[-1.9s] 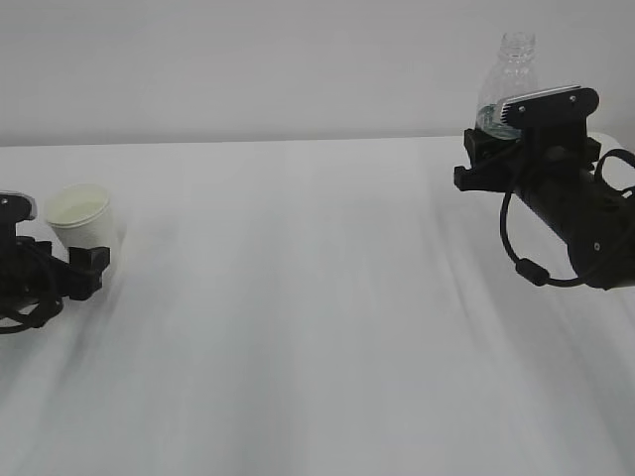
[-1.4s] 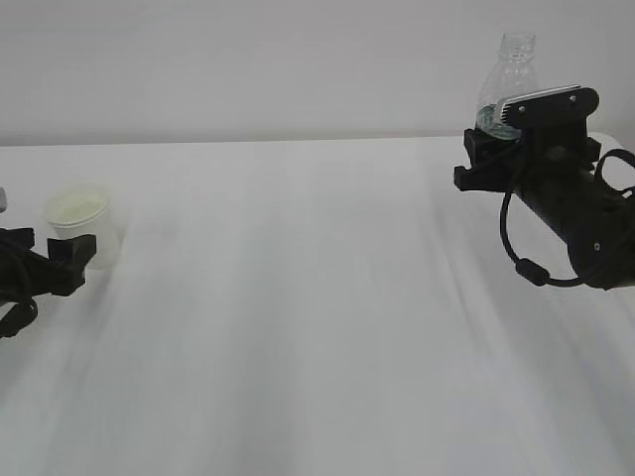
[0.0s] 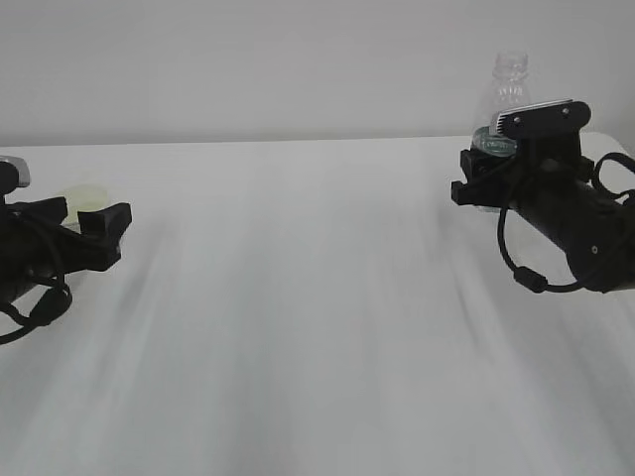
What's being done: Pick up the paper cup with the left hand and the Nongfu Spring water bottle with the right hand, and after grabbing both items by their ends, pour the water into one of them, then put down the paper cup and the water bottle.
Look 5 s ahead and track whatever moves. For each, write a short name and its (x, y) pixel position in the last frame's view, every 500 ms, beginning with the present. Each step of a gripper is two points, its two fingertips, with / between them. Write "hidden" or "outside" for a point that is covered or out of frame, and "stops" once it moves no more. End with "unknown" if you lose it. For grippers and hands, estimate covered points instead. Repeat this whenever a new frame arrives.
clear water bottle with green label: (498, 130) (490, 165) (493, 166) (492, 173) (492, 178) (491, 182) (491, 185) stops
robot's left gripper: (60, 208)/(113, 210) (53, 220)/(106, 219) (52, 224)/(105, 223) (52, 226)/(106, 225) (53, 229)/(106, 228) (53, 230)/(106, 229) (53, 230)/(106, 229) (53, 230)/(106, 229) (53, 232)/(107, 231) (54, 236)/(107, 235) (41, 213)/(96, 212)
robot's right gripper: (467, 160)/(505, 152) (462, 188)/(498, 180) (462, 187)/(498, 182) (463, 193)/(499, 188) (463, 194)/(499, 187) (462, 203)/(498, 196) (461, 202)/(499, 195) (457, 200)/(504, 192) (463, 210)/(511, 202) (472, 221)/(522, 212) (485, 213)/(537, 204)

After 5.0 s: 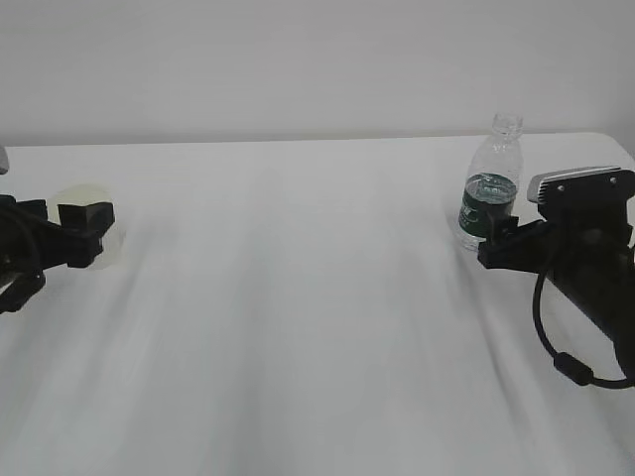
robot's left gripper: (40, 210)/(95, 209) (18, 186)/(76, 185) outside/(51, 167) outside/(30, 194) outside/(8, 218) outside outside outside outside stops
robot's right gripper: (486, 212)/(538, 203) (498, 197)/(553, 187) (511, 177)/(569, 167) (526, 176)/(586, 166) (543, 195)/(604, 184) (572, 193)/outside (608, 202)/outside outside outside outside outside

